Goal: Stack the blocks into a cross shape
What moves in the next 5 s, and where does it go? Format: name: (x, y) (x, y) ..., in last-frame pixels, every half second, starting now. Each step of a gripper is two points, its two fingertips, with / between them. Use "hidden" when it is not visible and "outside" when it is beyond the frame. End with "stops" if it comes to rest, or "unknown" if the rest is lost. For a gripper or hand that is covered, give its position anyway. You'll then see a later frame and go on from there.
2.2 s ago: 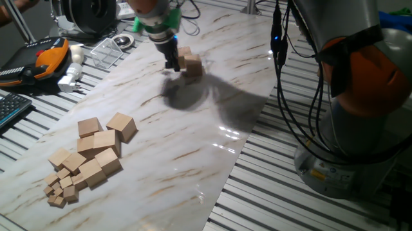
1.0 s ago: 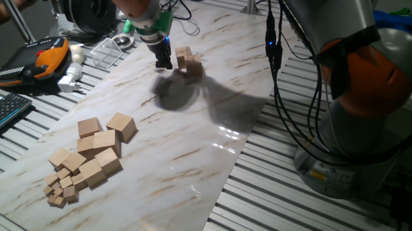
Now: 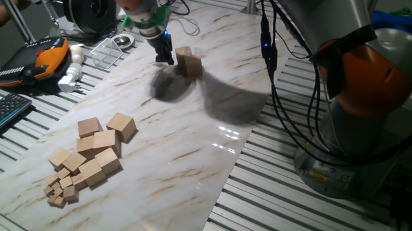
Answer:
gripper: (170, 63)/(170, 63) (170, 62)/(170, 62) (173, 58)/(173, 58) (174, 58)/(174, 58) (175, 59)/(175, 59) (177, 59)/(177, 59) (172, 58)/(172, 58) (169, 62)/(169, 62) (167, 74)/(167, 74) (161, 82)/(161, 82) (161, 82)/(161, 82)

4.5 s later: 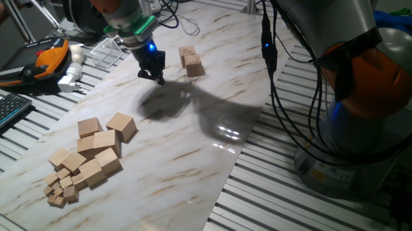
gripper: (161, 82)/(161, 82) (161, 82)/(161, 82) (158, 85)/(158, 84) (146, 96)/(152, 91) (137, 104)/(143, 99) (138, 104)/(144, 99) (141, 102)/(141, 102) (140, 102)/(140, 102) (130, 103)/(134, 99) (113, 113)/(123, 104) (107, 118)/(118, 108)

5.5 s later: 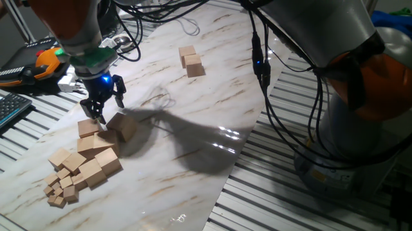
wooden cube: (122, 127) (122, 127) (122, 127) (122, 127) (123, 127) (124, 127) (128, 124) (141, 114) (154, 103) (164, 93) (167, 88)
gripper: (103, 120)/(119, 106) (101, 122)/(121, 105) (102, 122)/(121, 105) (103, 123)/(122, 106) (107, 127)/(125, 111) (111, 128)/(126, 114) (116, 126)/(127, 114) (129, 116)/(139, 104) (143, 105)/(154, 93) (153, 94)/(165, 83) (157, 89)/(170, 79)

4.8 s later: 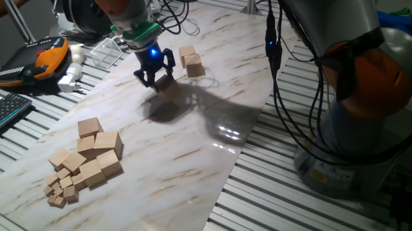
wooden cube: (168, 88) (164, 89) (162, 90) (162, 90) (173, 84) (185, 77) (194, 71) (199, 68) (200, 70) (200, 71) (202, 72)
gripper: (157, 89)/(170, 79) (152, 90)/(165, 80) (152, 90)/(165, 80) (151, 89)/(165, 81) (160, 81)/(174, 72) (176, 78)/(189, 69) (186, 70)/(199, 62) (189, 68)/(203, 61) (190, 69)/(204, 63) (190, 71)/(203, 64) (193, 71)/(205, 65)

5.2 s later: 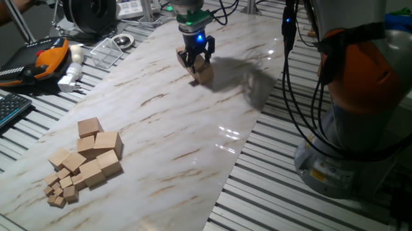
gripper: (193, 71)/(206, 65) (193, 70)/(206, 64) (192, 69)/(205, 63) (191, 69)/(205, 63) (183, 66)/(203, 56) (169, 60)/(191, 50) (162, 67)/(182, 59) (154, 78)/(173, 71) (151, 81)/(170, 74) (154, 82)/(168, 74) (160, 80)/(163, 78)

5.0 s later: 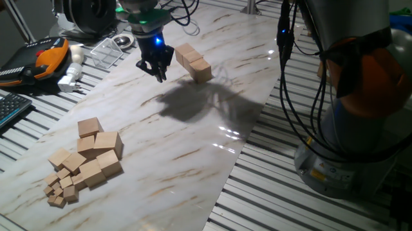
gripper: (160, 80)/(163, 78) (161, 79)/(161, 79) (152, 80)/(154, 79) (127, 90)/(138, 83) (112, 104)/(131, 95) (102, 113)/(123, 103) (102, 113)/(123, 103) (88, 117)/(112, 109) (74, 122)/(104, 115) (71, 125)/(101, 118) (70, 129)/(100, 121)

